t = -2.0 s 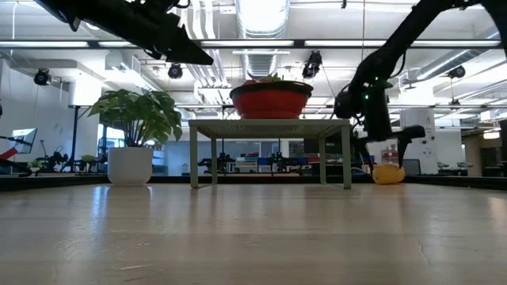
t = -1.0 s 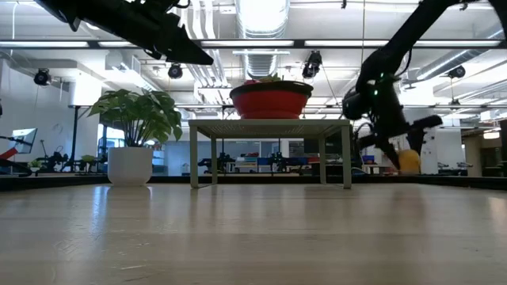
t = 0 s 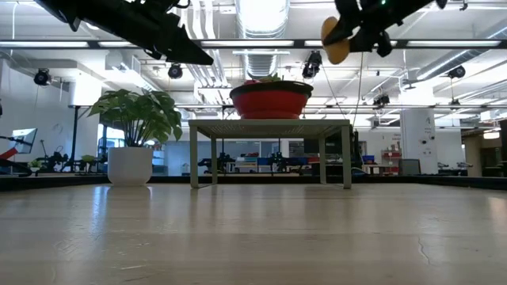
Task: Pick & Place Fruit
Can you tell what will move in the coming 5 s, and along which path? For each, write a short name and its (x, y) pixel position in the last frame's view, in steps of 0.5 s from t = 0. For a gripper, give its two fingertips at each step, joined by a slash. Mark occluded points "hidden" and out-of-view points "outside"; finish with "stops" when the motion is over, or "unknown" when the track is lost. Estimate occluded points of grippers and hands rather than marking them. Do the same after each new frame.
yellow-orange mango: (335, 40) (307, 50) (296, 58) (296, 64) (296, 69) (294, 71) (293, 73) (292, 73) (292, 73) stops
robot's right gripper: (326, 44)/(335, 52) (300, 54)/(309, 59) (285, 65)/(295, 68) (288, 74)/(298, 76) (286, 81)/(295, 82) (286, 77)/(297, 79) (284, 76)/(299, 79) (279, 63)/(295, 68) (281, 49)/(294, 53) (289, 51)/(299, 53) (301, 31)/(309, 34)

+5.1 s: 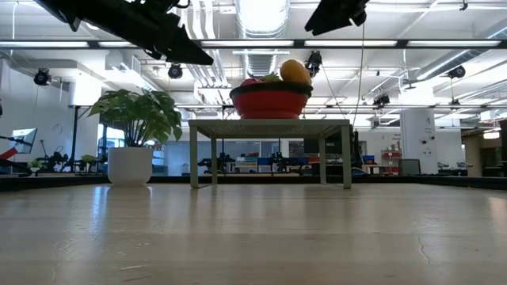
robot's right gripper: (305, 29)/(312, 34) (357, 15)/(359, 28) outside outside outside outside outside outside outside outside (457, 65)/(464, 66)

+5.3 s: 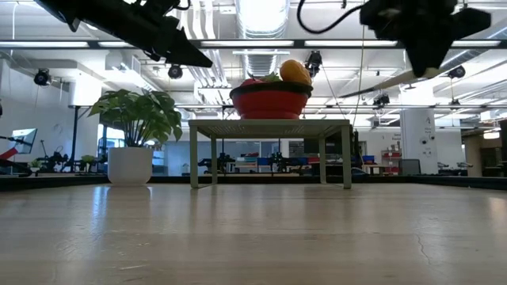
knife with cream handle: (392, 82) (355, 95) (332, 111) (325, 113) (326, 115) stops
robot's right gripper: (425, 76)/(431, 77) (374, 92)/(381, 93) (345, 109)/(351, 111) (332, 112)/(338, 115) (330, 117)/(336, 119) (326, 114)/(339, 118) (346, 82)/(354, 85) (354, 14)/(354, 14) (345, 30)/(345, 30) (375, 44)/(375, 44) (395, 63)/(395, 63)

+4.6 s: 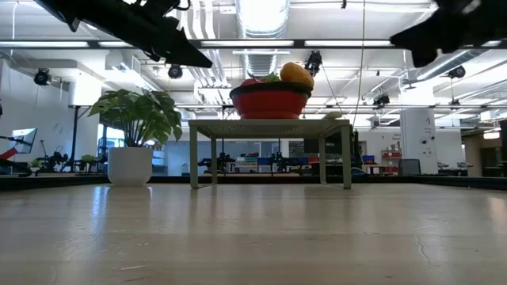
robot's left gripper: (204, 63)/(209, 64) (204, 63)/(209, 64) (204, 63)/(209, 64) (199, 63)/(204, 62) (156, 49)/(144, 40) (137, 40)/(124, 30) (129, 84)/(113, 79) (129, 90)/(113, 85) stops
robot's right gripper: (386, 44)/(386, 44) (394, 68)/(394, 68) (393, 82)/(393, 82) stops

